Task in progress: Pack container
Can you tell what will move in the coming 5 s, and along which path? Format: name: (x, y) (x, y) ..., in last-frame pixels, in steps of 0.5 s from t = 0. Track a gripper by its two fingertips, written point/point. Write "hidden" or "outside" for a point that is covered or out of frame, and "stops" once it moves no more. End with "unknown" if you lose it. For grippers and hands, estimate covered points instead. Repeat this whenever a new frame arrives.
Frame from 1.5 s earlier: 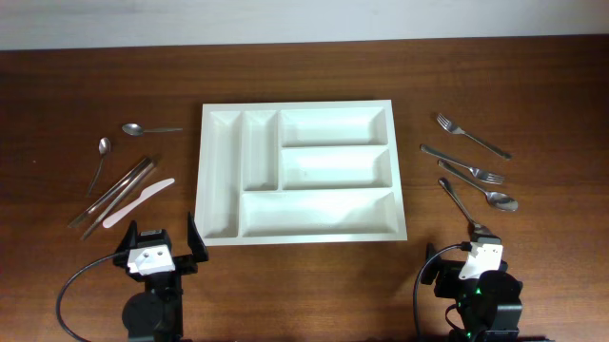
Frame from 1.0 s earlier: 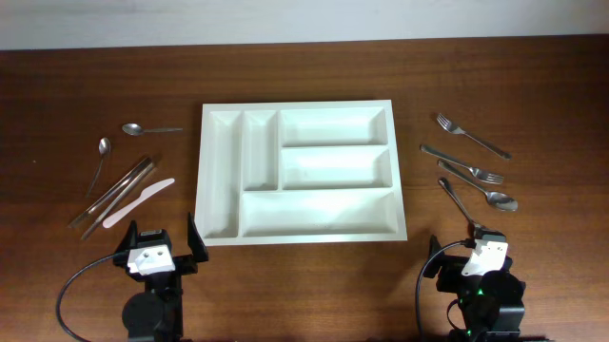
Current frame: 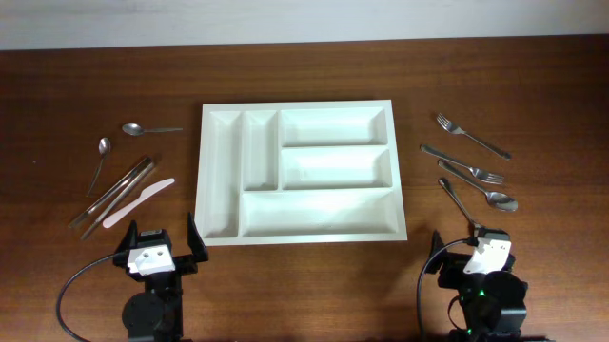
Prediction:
robot's right gripper: (436, 232)/(484, 238) (439, 222)/(488, 228) (441, 217)/(488, 228) (454, 146)/(506, 160) (437, 155)/(486, 165) (439, 174)/(488, 178) (440, 186)/(487, 183) (427, 198)/(471, 196) (439, 202)/(482, 208) (433, 211)/(472, 218) (438, 210)/(468, 215)

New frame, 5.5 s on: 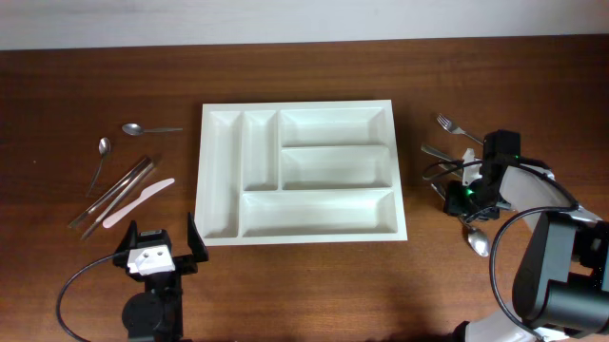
large metal spoon: (462, 219) (456, 216) (452, 214) (454, 214) (456, 214) (456, 213) (455, 213) (454, 213) (460, 197) (459, 174) (429, 146)
robot's right gripper: (445, 210)/(459, 212) (450, 210)/(454, 210) (451, 205)/(452, 205) (452, 204)/(452, 204) (452, 200)/(455, 201) (446, 206)/(461, 210) (450, 219)/(454, 220) (452, 219)/(452, 219) (453, 208)/(454, 208) (452, 191)/(452, 191) (436, 99)/(437, 99)

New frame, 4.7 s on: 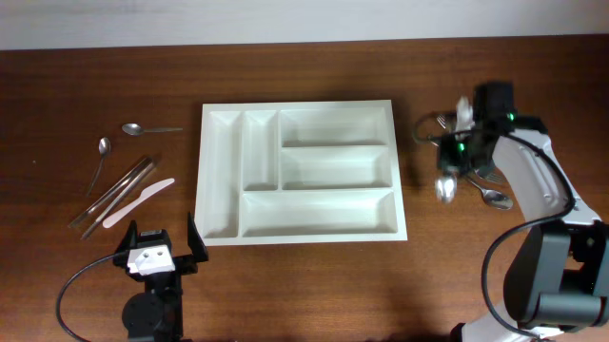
large metal spoon: (454, 158) (407, 135) (359, 112) (347, 123) (340, 129) (333, 125) stops
robot's right gripper: (445, 161)/(445, 161) (420, 78)/(420, 78) (341, 103)/(342, 103) (341, 114)/(342, 114) (331, 127)/(331, 127) (314, 99)/(321, 121) (300, 70)/(311, 92) (366, 105)/(405, 118) (429, 141)/(471, 154) (454, 143)/(496, 154) (452, 151)/(485, 167)

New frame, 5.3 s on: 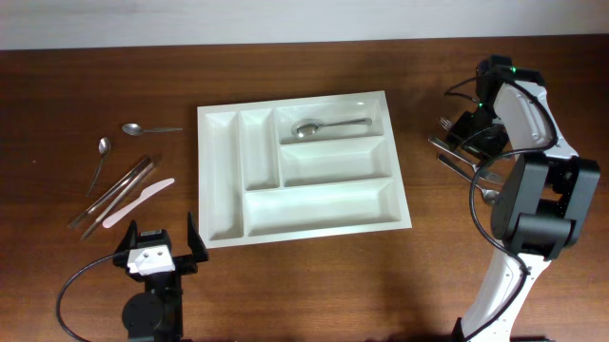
metal fork: (466, 161) (466, 161) (466, 161) (466, 161) (466, 161) (466, 161) (464, 161) (463, 163) (450, 144) (433, 121) (417, 97)
robot's right gripper: (454, 150)/(476, 164) (455, 147)/(471, 165) (461, 148)/(461, 171) (467, 145)/(465, 168) (466, 151)/(464, 170) (466, 157)/(465, 166) (466, 161)/(466, 162) (466, 162)/(466, 162) (469, 152)/(469, 152) (473, 115)/(473, 115) (416, 91)/(416, 91)

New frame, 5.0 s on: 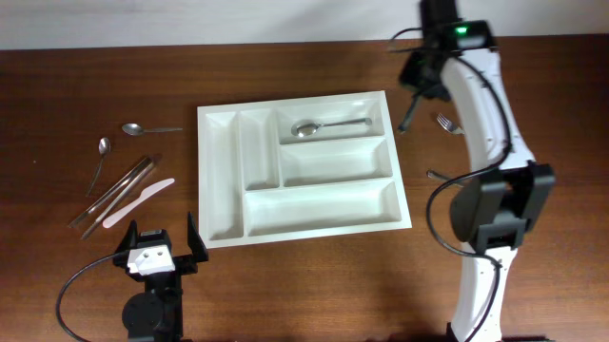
metal fork: (417, 97) (367, 121) (356, 127) (343, 159) (326, 168) (334, 175) stops
robot's right gripper: (416, 91)/(416, 91) (357, 117)/(358, 117) (348, 122)/(349, 121) (337, 160)/(337, 160) (320, 171)/(320, 171) (323, 174)/(322, 156) (328, 138)/(345, 109) (401, 86)/(443, 83) (453, 80)/(481, 98) (453, 113)/(479, 135) (465, 135)/(478, 158)

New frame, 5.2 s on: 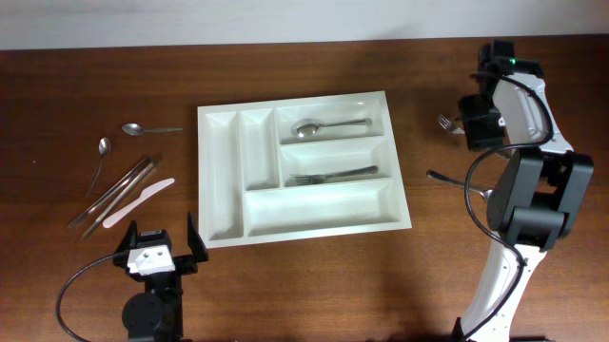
metal fork: (473, 137) (473, 137) (473, 137) (473, 137) (473, 137) (472, 139) (471, 142) (470, 135) (468, 126) (465, 108) (463, 97)
robot's right gripper: (469, 120)/(475, 148) (474, 96)/(472, 122) (470, 106)/(469, 131) (465, 121)/(464, 142) (463, 131)/(460, 149) (457, 138)/(456, 147) (456, 145)/(456, 145) (458, 143)/(458, 143) (457, 138)/(457, 138) (465, 110)/(465, 110) (426, 106)/(426, 106)

